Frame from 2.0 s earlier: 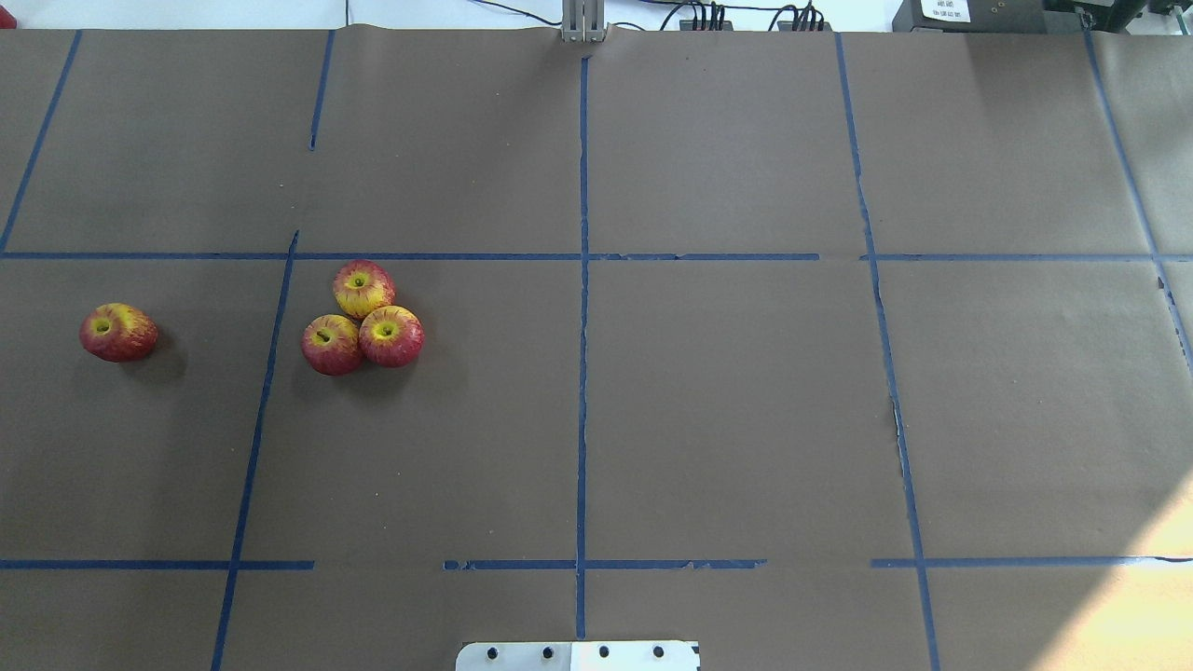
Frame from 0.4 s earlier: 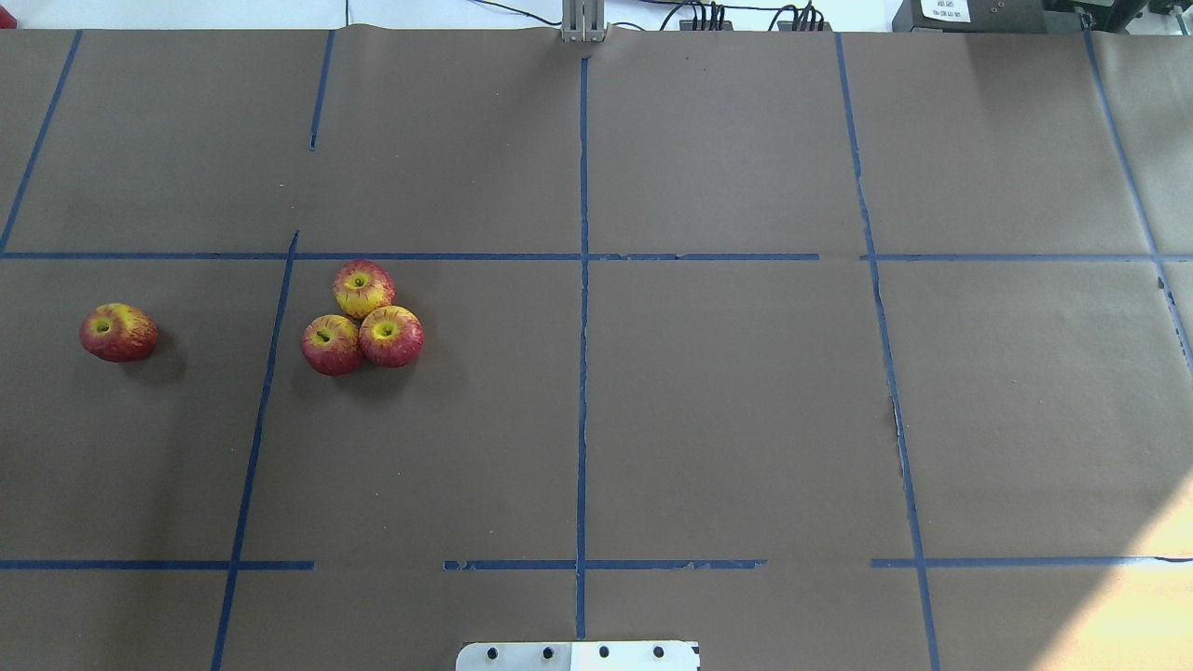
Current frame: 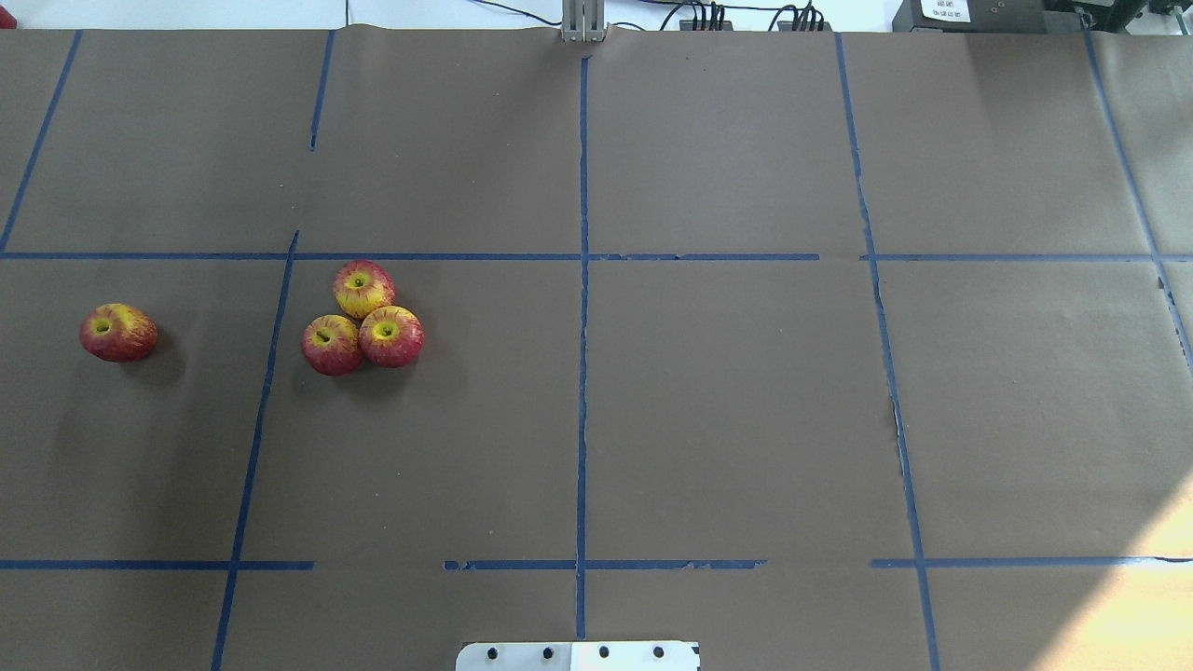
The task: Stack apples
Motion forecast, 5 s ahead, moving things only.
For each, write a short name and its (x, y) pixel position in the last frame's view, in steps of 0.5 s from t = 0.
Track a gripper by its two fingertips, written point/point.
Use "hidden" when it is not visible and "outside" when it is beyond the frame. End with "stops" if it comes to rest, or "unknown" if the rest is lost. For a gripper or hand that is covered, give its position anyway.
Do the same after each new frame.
red-yellow apple: (119, 334) (119, 334) (119, 334) (119, 334) (119, 334) (119, 334) (119, 334) (119, 334) (123, 332) (137, 322) (199, 298)
robot's left gripper: outside outside/(38, 308) (14, 337)/(84, 324) (46, 325)/(115, 316) (65, 322)/(133, 314) (68, 331)/(136, 323) (78, 343)/(146, 336) (86, 341)/(154, 334) (92, 338)/(157, 332) (114, 328)/(166, 323) (176, 284)/(227, 271)

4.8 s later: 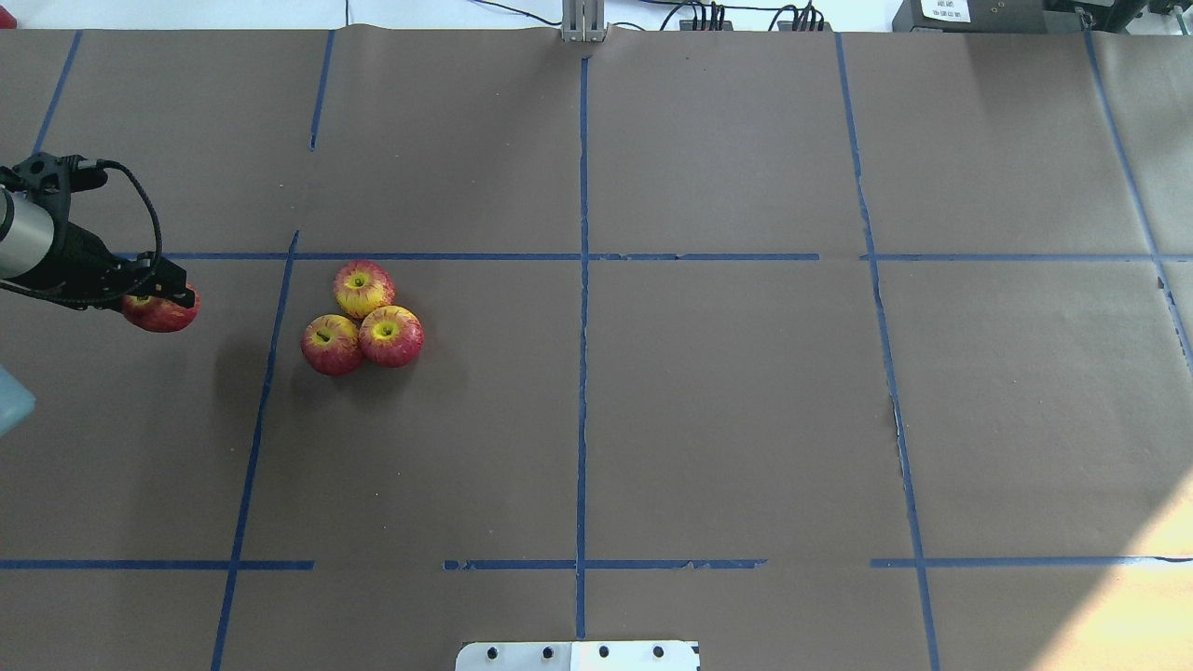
red-yellow apple: (160, 304) (246, 291) (314, 283) (332, 291) (337, 299) (339, 301) stops
robot's left gripper: (139, 308)/(191, 301) (230, 277)/(279, 258) (302, 294)/(352, 270) (310, 308)/(363, 286) (317, 320)/(371, 299) (316, 315)/(369, 295) (317, 316)/(370, 296) (321, 315)/(374, 294) (321, 316)/(374, 295) (317, 317)/(376, 295) (304, 314)/(374, 288)

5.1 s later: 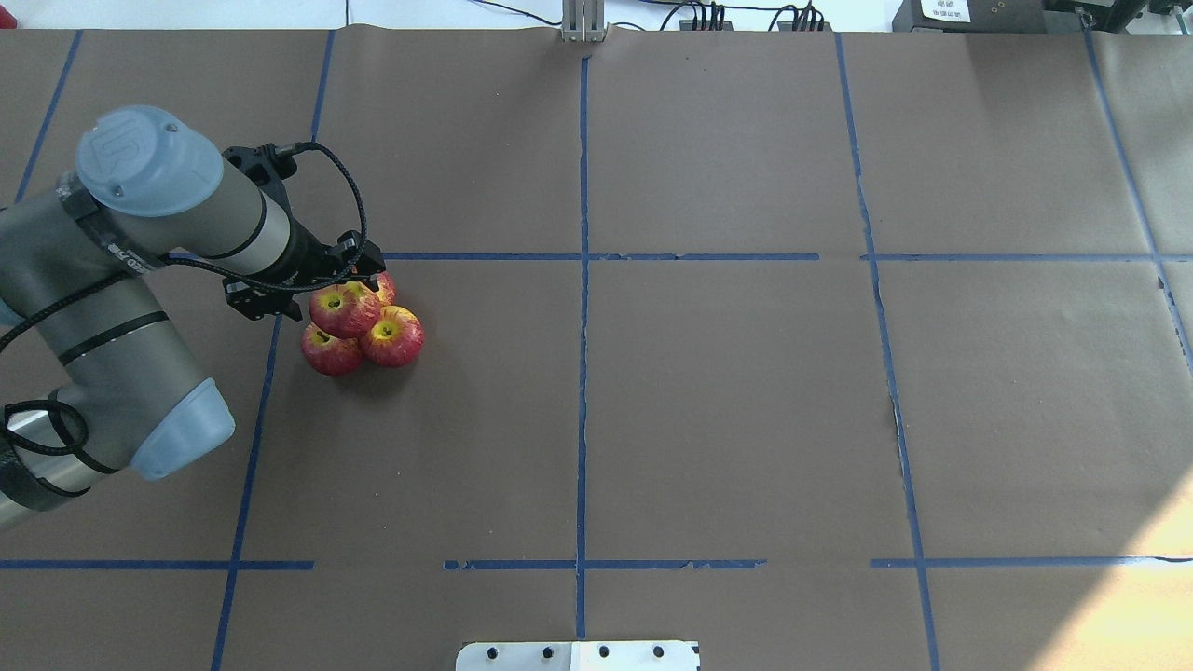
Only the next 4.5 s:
robot's left gripper: (301, 312)/(371, 286) (198, 233)/(279, 223) outside/(70, 209) outside outside outside outside outside outside outside

